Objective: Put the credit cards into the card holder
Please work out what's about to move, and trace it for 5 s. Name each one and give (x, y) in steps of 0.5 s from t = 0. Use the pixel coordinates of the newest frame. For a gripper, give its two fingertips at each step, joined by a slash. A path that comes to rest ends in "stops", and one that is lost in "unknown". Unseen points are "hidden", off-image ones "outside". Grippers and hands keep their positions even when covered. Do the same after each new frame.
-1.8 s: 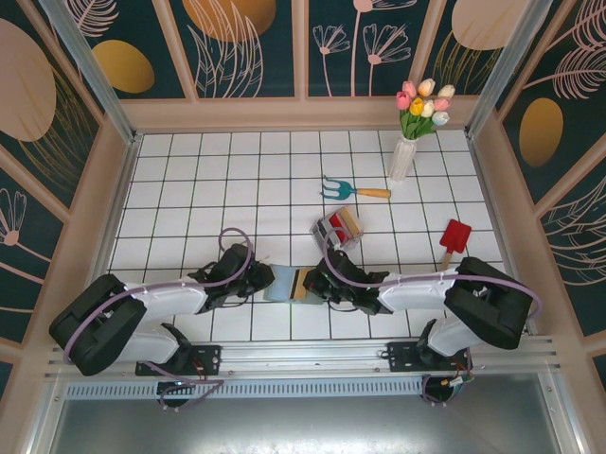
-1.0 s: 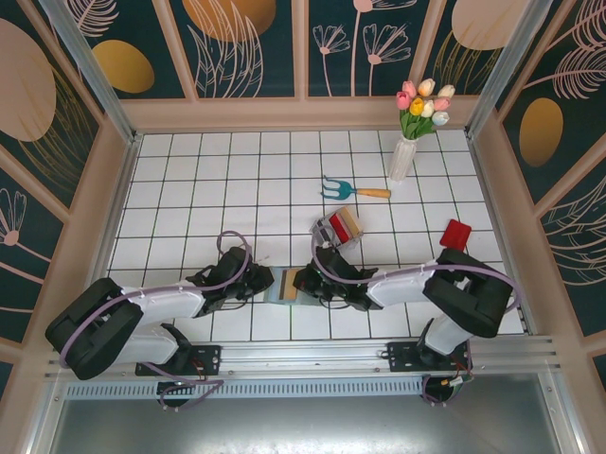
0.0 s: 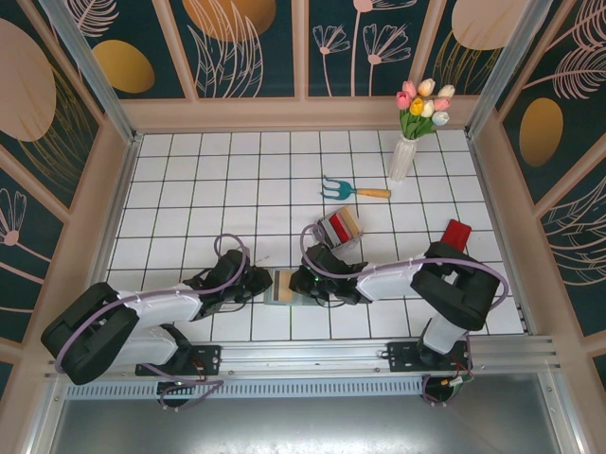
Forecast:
robot's left gripper: (267, 282)/(271, 279) (259, 277)/(269, 271) (277, 251)/(294, 242) (288, 248)/(305, 239) stops
robot's right gripper: (292, 284)/(294, 285) (298, 261)/(310, 263) (335, 224)/(349, 222) (337, 227)/(349, 222) (341, 225)/(350, 221) (346, 223)/(349, 222) (345, 222)/(350, 220) (343, 226)/(351, 222) (349, 220)/(350, 220) (349, 218)/(351, 218) (343, 224)/(353, 219)

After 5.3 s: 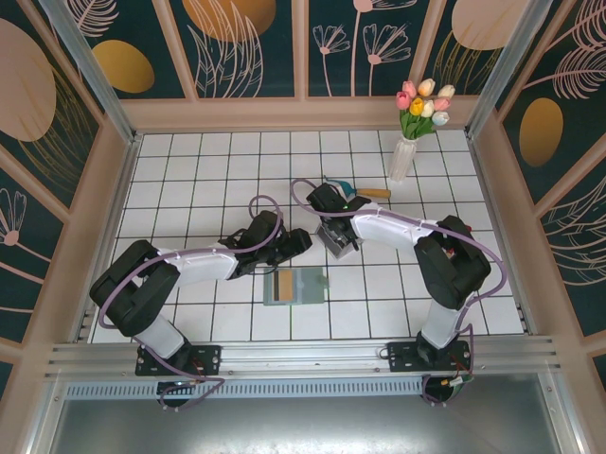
robot's right gripper: (345, 223)/(352, 220) (350, 222)/(354, 219) (353, 220)/(353, 219) (347, 226)/(348, 226) (326, 236)/(330, 234) (326, 234)/(335, 230) (327, 234)/(336, 230) (328, 234)/(338, 230) (330, 234)/(340, 229) (333, 234)/(340, 230) (337, 231)/(338, 231)

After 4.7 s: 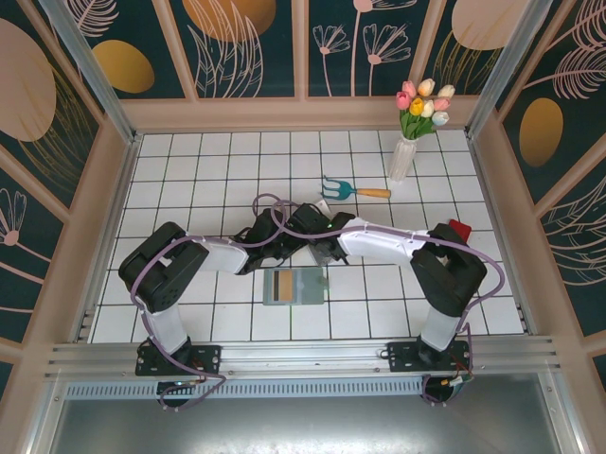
red credit card: hidden hidden hidden hidden hidden hidden hidden (328, 228) (323, 215) (316, 205) (302, 214)
robot's left gripper: (300, 244)/(311, 235) (300, 244)/(311, 235) (300, 244)/(311, 235) (300, 244)/(311, 235) (300, 244)/(311, 235) (300, 243)/(312, 235) (300, 243)/(311, 235) (299, 243)/(312, 235) (290, 232)/(305, 222) (302, 213)/(308, 208) (303, 207)/(303, 207)
robot's right gripper: (335, 233)/(339, 230) (337, 231)/(338, 230) (340, 227)/(341, 227) (334, 236)/(345, 230) (335, 234)/(343, 229) (338, 231)/(342, 228) (341, 229)/(341, 228) (339, 225)/(339, 225) (340, 211)/(341, 211) (324, 204)/(324, 204) (327, 207)/(328, 208)

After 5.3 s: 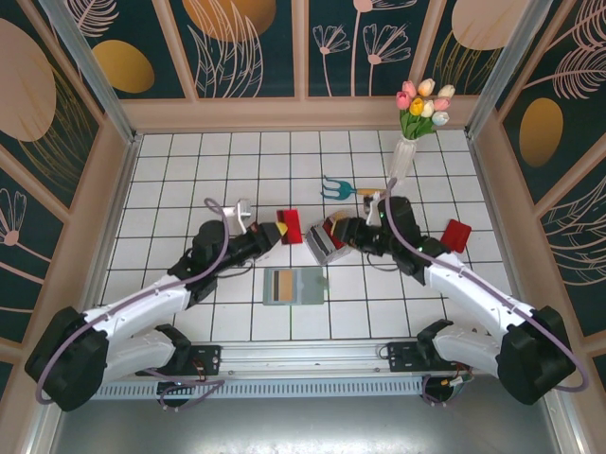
red credit card: (290, 227) (290, 246) (291, 266) (292, 281) (294, 282) (293, 287) (295, 284) (298, 283) (299, 284) stops
robot's left gripper: (285, 228)/(285, 227) (278, 271)/(278, 271) (283, 280)/(284, 280) (290, 281)/(290, 281) (291, 283)/(291, 282) (289, 287)/(289, 287) (293, 284)/(294, 284) (295, 285)/(296, 284) (296, 285)/(300, 283) (289, 284)/(295, 282) (295, 282)/(297, 282)
robot's right gripper: (333, 229)/(340, 232) (325, 270)/(334, 273) (324, 271)/(332, 275) (323, 279)/(325, 280) stops

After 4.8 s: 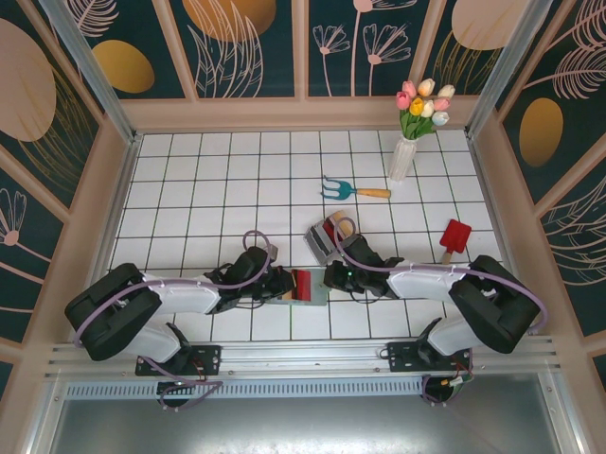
black credit card: (320, 242) (320, 242) (320, 242) (320, 242) (320, 242) hidden hidden hidden (313, 238) (325, 213) (302, 219)
robot's left gripper: (293, 283)/(294, 283) (299, 283)/(300, 282) (299, 284)/(305, 281) (277, 268)/(294, 262) (274, 255)/(292, 244) (276, 256)/(294, 246) (276, 257)/(295, 246) (278, 258)/(296, 247) (278, 256)/(297, 245) (284, 231)/(298, 220) (295, 221)/(300, 216)
robot's right gripper: (327, 279)/(331, 280) (325, 279)/(327, 279) (324, 278)/(328, 279) (324, 245)/(338, 245) (319, 236)/(331, 231) (318, 237)/(329, 231) (324, 234)/(331, 230) (328, 231)/(330, 230) (327, 228)/(327, 228) (331, 208)/(332, 208) (311, 213)/(311, 213)

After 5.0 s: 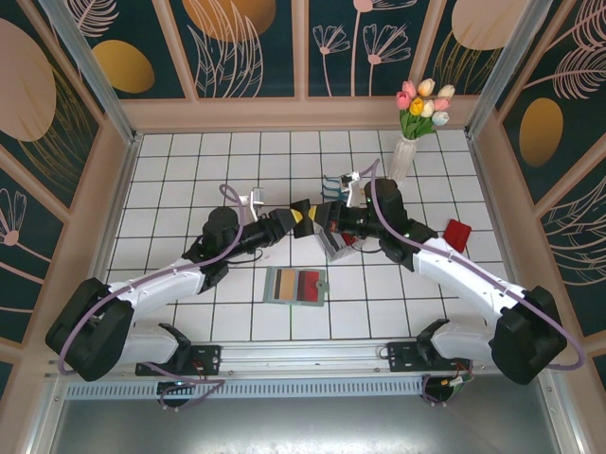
black credit card: (302, 219) (302, 218) (304, 216) (307, 263) (312, 278) (311, 277) (311, 276) (309, 270) (297, 263) (290, 264) (286, 258)
robot's left gripper: (295, 221)/(300, 216) (297, 216)/(298, 215) (297, 216)/(300, 213) (255, 270)/(274, 261) (258, 280)/(274, 272) (268, 281)/(280, 275) (277, 277)/(282, 274) (278, 273)/(282, 271) (279, 273)/(280, 272) stops
robot's right gripper: (311, 213)/(311, 213) (311, 213)/(313, 214) (309, 214)/(309, 214) (310, 260)/(311, 260) (315, 276)/(315, 276) (315, 275)/(315, 275) (315, 275)/(316, 275) (315, 267)/(315, 267) (299, 261)/(299, 261) (291, 263)/(291, 263) (298, 262)/(298, 262)

